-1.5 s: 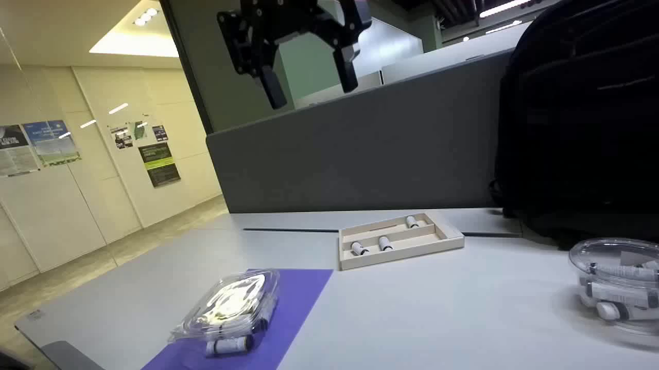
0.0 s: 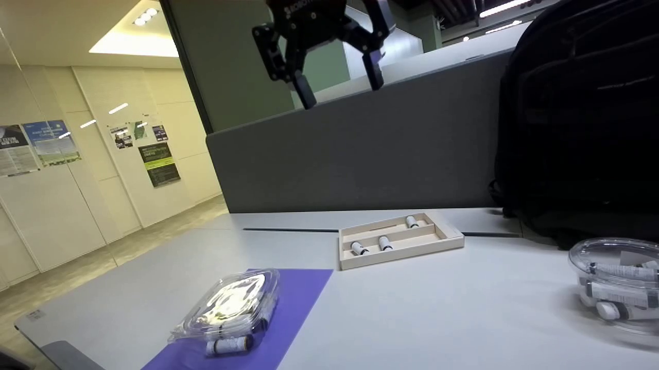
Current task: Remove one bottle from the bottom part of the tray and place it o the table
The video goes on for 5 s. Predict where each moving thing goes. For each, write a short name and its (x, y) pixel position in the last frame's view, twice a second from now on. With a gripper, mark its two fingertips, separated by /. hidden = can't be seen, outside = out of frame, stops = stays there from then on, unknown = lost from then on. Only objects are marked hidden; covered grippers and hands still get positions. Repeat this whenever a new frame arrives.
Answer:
gripper: (378, 86)/(315, 105) (379, 108)/(332, 124) (381, 141)/(340, 151) (395, 147)/(355, 157) (395, 174)/(356, 185) (398, 196)/(361, 206) (404, 213)/(368, 222) (406, 228)/(370, 235) (405, 239)/(375, 244) (399, 249)/(386, 251) (393, 238)/(383, 240)

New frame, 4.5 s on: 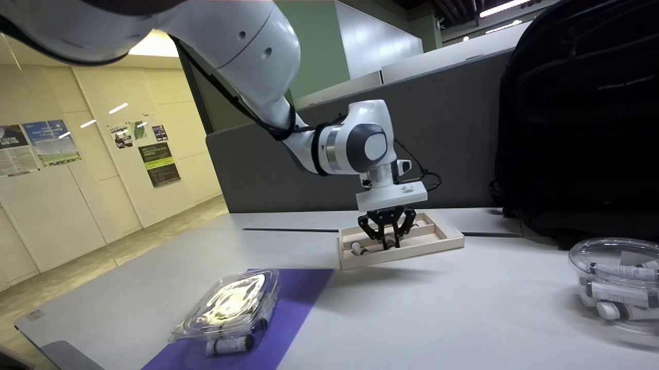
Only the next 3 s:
small white bottle with dark band: (389, 243) (384, 231) (358, 229) (336, 247) (318, 278) (313, 283) (315, 282)
gripper: (398, 249)/(387, 251) (392, 236)/(382, 238) (366, 219)/(356, 223) (336, 252)/(327, 255) (326, 272)/(309, 280) (333, 254)/(301, 270) (342, 208)/(309, 224)

